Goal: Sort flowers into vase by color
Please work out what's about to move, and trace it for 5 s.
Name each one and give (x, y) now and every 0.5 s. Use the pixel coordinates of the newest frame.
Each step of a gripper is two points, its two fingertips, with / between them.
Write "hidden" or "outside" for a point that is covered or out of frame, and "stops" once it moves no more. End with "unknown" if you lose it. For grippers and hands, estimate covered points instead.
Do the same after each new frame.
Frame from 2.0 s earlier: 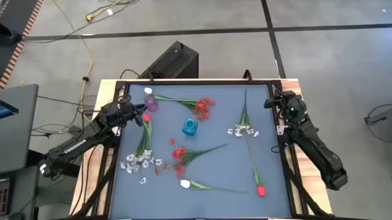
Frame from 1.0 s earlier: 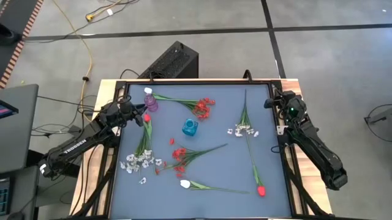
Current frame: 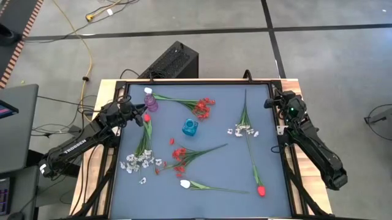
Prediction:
robot's left gripper: (145, 106)/(147, 107) (146, 106)/(147, 107) (148, 109)/(149, 109) (151, 109)/(151, 109) (145, 105)/(145, 106) (142, 98)/(142, 99) (148, 93)/(149, 94) (147, 95)/(148, 96) (148, 101)/(148, 102) (149, 114)/(148, 116) (151, 126)/(150, 131)
robot's right gripper: (275, 90)/(276, 90) (275, 90)/(276, 90) (275, 90)/(276, 90) (267, 90)/(268, 90) (269, 82)/(269, 82) (281, 84)/(281, 83) (270, 79)/(269, 78) (239, 91)/(239, 90) (209, 127)/(208, 126) (205, 151)/(204, 149) (204, 157)/(203, 148)

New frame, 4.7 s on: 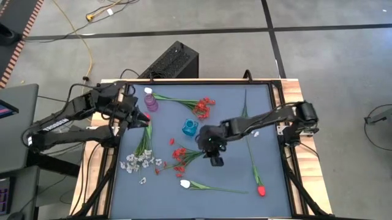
red flower bunch: (186, 157) (186, 157) (187, 157) (190, 158) (192, 148) (185, 116) (169, 91) (159, 92) (158, 94) stops
robot's left gripper: (149, 121)/(148, 126) (153, 131)/(151, 136) (157, 133)/(155, 139) (158, 131)/(157, 137) (158, 129)/(158, 134) (160, 119)/(160, 124) (167, 105)/(166, 111) (168, 104)/(168, 110) (168, 105)/(168, 111) (173, 106)/(173, 111) (173, 108)/(173, 109)
robot's right gripper: (203, 157)/(202, 152) (203, 158)/(202, 149) (203, 157)/(203, 149) (203, 159)/(203, 156) (208, 155)/(208, 155) (204, 128)/(204, 127) (179, 107)/(179, 106) (172, 112)/(172, 112) (172, 113)/(172, 113) (173, 115)/(173, 114) (173, 118)/(173, 116)

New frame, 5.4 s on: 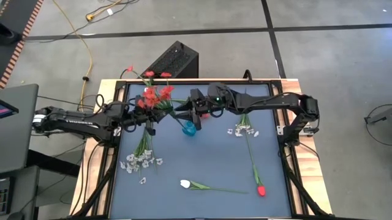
red flower bunch: (158, 95) (151, 87) (144, 79) (137, 71) (142, 74) (147, 77) (151, 79) stops
red flower bunch: (195, 106) (195, 106) (195, 106) (195, 106) (195, 106) (195, 106) (195, 106) (195, 106) (195, 106) (197, 106) (206, 109)
robot's left gripper: (172, 108)/(172, 108) (146, 82)/(146, 82) (140, 75)/(140, 75) (145, 81)/(145, 81) (147, 88)/(148, 89) (144, 90)/(150, 94) (145, 108)/(149, 112) (150, 118)/(154, 122) (154, 122)/(158, 127) (159, 125)/(162, 131) (167, 126)/(169, 133)
robot's right gripper: (175, 116)/(175, 110) (183, 116)/(183, 109) (183, 119)/(183, 111) (184, 121)/(184, 114) (185, 122)/(185, 115) (192, 116)/(192, 109) (196, 108)/(197, 101) (194, 114)/(197, 107) (196, 114)/(198, 108) (205, 112)/(205, 111) (213, 110)/(213, 110)

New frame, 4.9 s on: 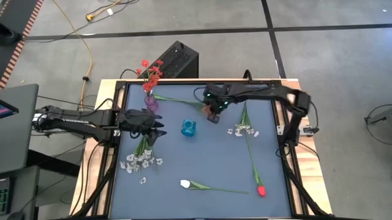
red flower bunch: (202, 106) (223, 121) (228, 133) (228, 133) (229, 131) (233, 119) (231, 101) (225, 97) (213, 103) (206, 110) (204, 112)
robot's left gripper: (164, 127)/(167, 133) (174, 116)/(174, 126) (187, 121)/(187, 131) (184, 124)/(184, 134) (183, 124)/(183, 136) (182, 126)/(183, 136) (180, 136)/(179, 143) (185, 129)/(184, 126) (194, 131)/(195, 127) (196, 131)/(196, 127) (195, 133)/(196, 131)
robot's right gripper: (211, 111)/(211, 111) (220, 103)/(220, 103) (226, 110)/(226, 109) (217, 125)/(219, 119) (219, 134)/(222, 128) (223, 117)/(224, 116) (223, 92)/(224, 91) (213, 106)/(213, 105) (202, 110)/(202, 109) (199, 120)/(198, 119) (195, 121)/(195, 121)

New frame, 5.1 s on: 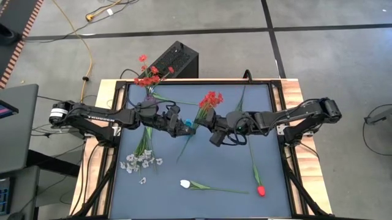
red flower bunch: (204, 112) (204, 111) (196, 94) (161, 62) (119, 46) (106, 50) (109, 59) (114, 60) (120, 60) (128, 61) (135, 64)
robot's left gripper: (195, 133)/(196, 132) (196, 131)/(196, 131) (194, 117)/(194, 117) (168, 82)/(168, 82) (130, 65)/(130, 65) (121, 71)/(121, 71) (124, 76)/(124, 76) (130, 75)/(130, 75) (133, 75)/(133, 75) (140, 78)/(140, 78) (146, 81)/(146, 81)
robot's right gripper: (196, 122)/(195, 121) (197, 123)/(196, 121) (201, 125)/(199, 117) (216, 119)/(216, 108) (215, 121)/(216, 110) (215, 122)/(216, 111) (214, 125)/(216, 115) (211, 124)/(213, 114) (211, 126)/(212, 115) stops

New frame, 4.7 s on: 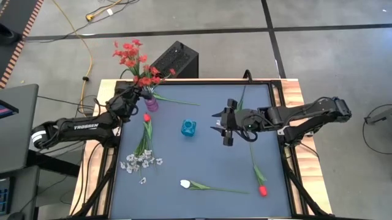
red flower bunch: (132, 62) (137, 65) (142, 69) (145, 72) stops
red tulip: (149, 134) (149, 134) (149, 134) (149, 134) (149, 134) (149, 134) (149, 134) (149, 134) (149, 134) (154, 133) (158, 119)
robot's left gripper: (141, 79)/(141, 79) (147, 82)/(147, 82) (148, 85)/(151, 86) (144, 90)/(150, 92) (148, 106)/(152, 109) (150, 130)/(153, 131) (151, 141)/(156, 142) (149, 144)/(154, 145) (150, 146)/(156, 147) (152, 145)/(153, 145) (168, 139)/(168, 139)

